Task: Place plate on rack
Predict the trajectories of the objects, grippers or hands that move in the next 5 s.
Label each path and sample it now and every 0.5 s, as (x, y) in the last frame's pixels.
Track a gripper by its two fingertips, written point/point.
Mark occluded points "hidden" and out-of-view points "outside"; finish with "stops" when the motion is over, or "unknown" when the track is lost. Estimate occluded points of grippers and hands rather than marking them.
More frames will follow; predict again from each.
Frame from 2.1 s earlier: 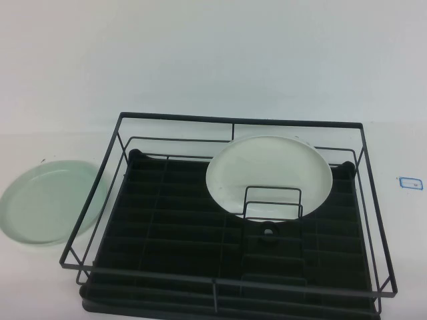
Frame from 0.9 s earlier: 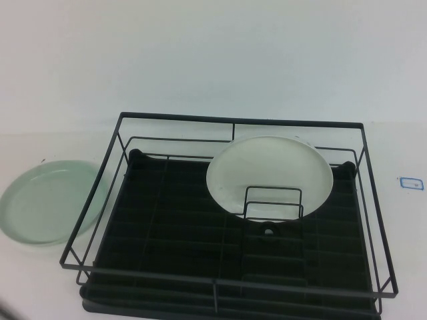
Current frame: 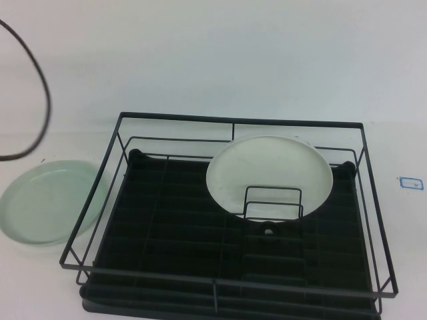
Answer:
light green plate: (53, 202) (53, 202) (51, 202) (42, 183) (10, 93) (134, 99) (223, 144) (245, 157) (258, 160) (259, 160) (258, 181)
robot's left gripper: outside outside outside (1, 213)/(3, 212) outside (52, 105)/(52, 105) (129, 118)/(130, 118) (129, 110)/(130, 111) (140, 120)/(141, 120) (148, 117)/(149, 117) (144, 80)/(175, 63)
robot's right gripper: outside (426, 243)/(426, 243) outside outside outside (400, 161)/(406, 154) (341, 162)/(345, 154) (337, 137)/(343, 127) (345, 93)/(357, 78) (321, 131)/(323, 128) (317, 148)/(319, 143)

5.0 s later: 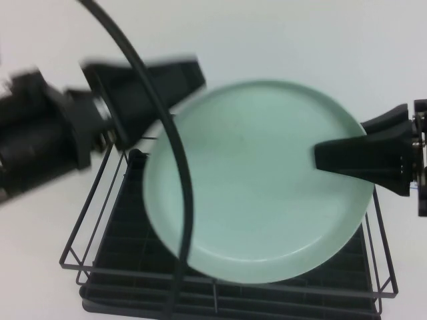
light green plate: (258, 181) (301, 137) (298, 160) (288, 176) (279, 196) (276, 195) stops
robot's left gripper: (144, 80)/(175, 63) outside outside outside outside outside outside outside (29, 124)/(29, 124) (35, 139)/(35, 139) outside
robot's right gripper: (317, 148)/(319, 143) (344, 113)/(348, 106) (334, 127)/(337, 120) (315, 153)/(317, 146) (301, 175)/(303, 169) (296, 179)/(304, 158) (326, 114)/(330, 100) outside outside outside outside

